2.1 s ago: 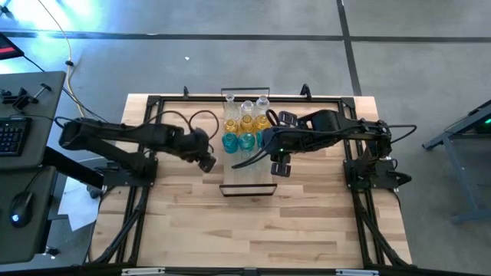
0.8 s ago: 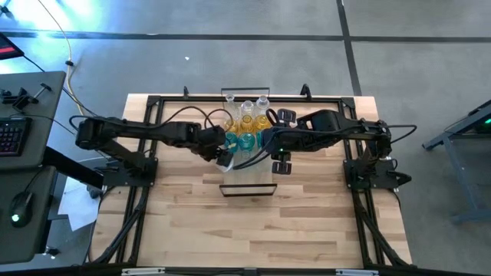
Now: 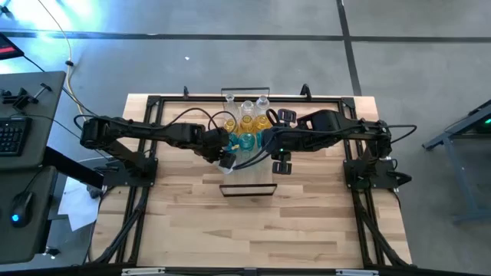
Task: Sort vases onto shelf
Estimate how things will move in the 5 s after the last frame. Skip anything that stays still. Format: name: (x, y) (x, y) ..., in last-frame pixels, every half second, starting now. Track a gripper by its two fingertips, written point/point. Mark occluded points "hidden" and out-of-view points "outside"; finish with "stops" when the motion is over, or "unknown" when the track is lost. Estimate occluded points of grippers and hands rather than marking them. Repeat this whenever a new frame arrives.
robot's left gripper: (222, 160)/(230, 163) (224, 159)/(232, 162) (222, 161)/(230, 164) (222, 157)/(230, 162) (223, 160)/(231, 164) (225, 159)/(233, 165) (224, 159)/(233, 166) (226, 154)/(235, 161) (222, 153)/(232, 159) (217, 149)/(226, 155) (205, 159)/(209, 163)

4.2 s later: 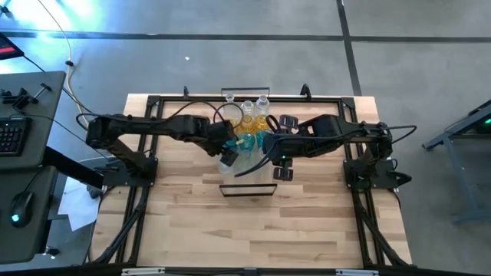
robot's left gripper: (222, 152)/(231, 158) (208, 151)/(215, 157) (203, 163)/(204, 164) (208, 165)/(208, 165) (214, 164)/(214, 164) (216, 166)/(216, 166) (221, 167)/(221, 167) (220, 163)/(220, 163) (224, 163)/(224, 163) (227, 165)/(227, 165) (230, 162)/(230, 162)

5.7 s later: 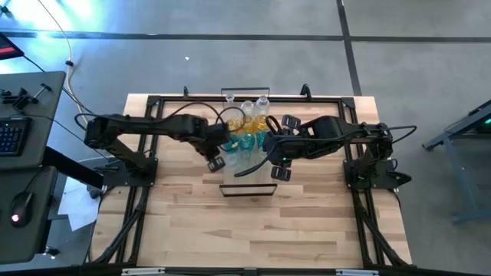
robot's left gripper: (216, 154)/(216, 154) (220, 157)/(220, 157) (222, 159)/(222, 159) (225, 164)/(225, 164) (228, 167)/(228, 167) (225, 167)/(225, 167) (223, 159)/(223, 159) (226, 160)/(226, 160) (228, 163)/(228, 163) (228, 170)/(228, 170) (234, 169)/(234, 169)

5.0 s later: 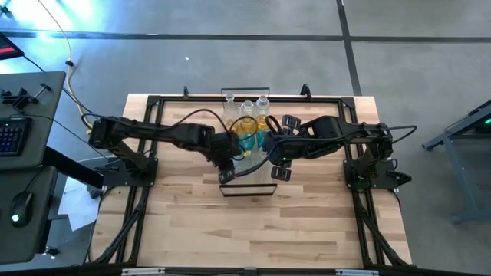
robot's left gripper: (234, 169)/(234, 169) (244, 168)/(244, 168) (247, 167)/(247, 167) (248, 163)/(248, 163) (247, 163)/(247, 163) (245, 168)/(245, 168) (226, 163)/(226, 163) (223, 162)/(223, 162) stops

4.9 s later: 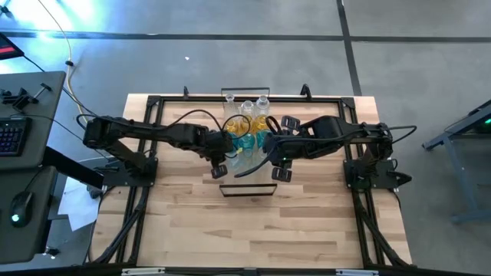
robot's left gripper: (225, 159)/(225, 159) (227, 162)/(227, 162) (229, 163)/(229, 163) (232, 166)/(232, 166) (233, 166)/(233, 166) (231, 147)/(231, 148) (177, 113)/(177, 113) (158, 121)/(159, 122) (168, 135)/(168, 136) (179, 143)/(179, 143) (183, 149)/(183, 150)
robot's right gripper: (270, 155)/(272, 145) (270, 155)/(272, 145) (270, 155)/(272, 145) (270, 155)/(272, 145) (270, 155)/(272, 145) (272, 144)/(275, 134) (324, 116)/(329, 105) (345, 121)/(347, 110) (370, 104)/(370, 94) (360, 118)/(361, 109) (355, 136)/(353, 127)

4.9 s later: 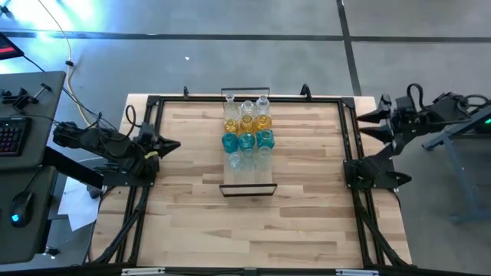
robot's left gripper: (181, 143)/(181, 144) (192, 164)/(192, 164) (191, 159)/(191, 159) (191, 158)/(191, 158) (191, 158)/(191, 158) (189, 144)/(189, 144) (184, 128)/(184, 128) stops
robot's right gripper: (357, 130)/(355, 121) (357, 160)/(351, 149) (352, 164)/(346, 154) (337, 181)/(332, 171) (326, 189)/(321, 179) (315, 162)/(316, 152) (313, 143)/(316, 135) stops

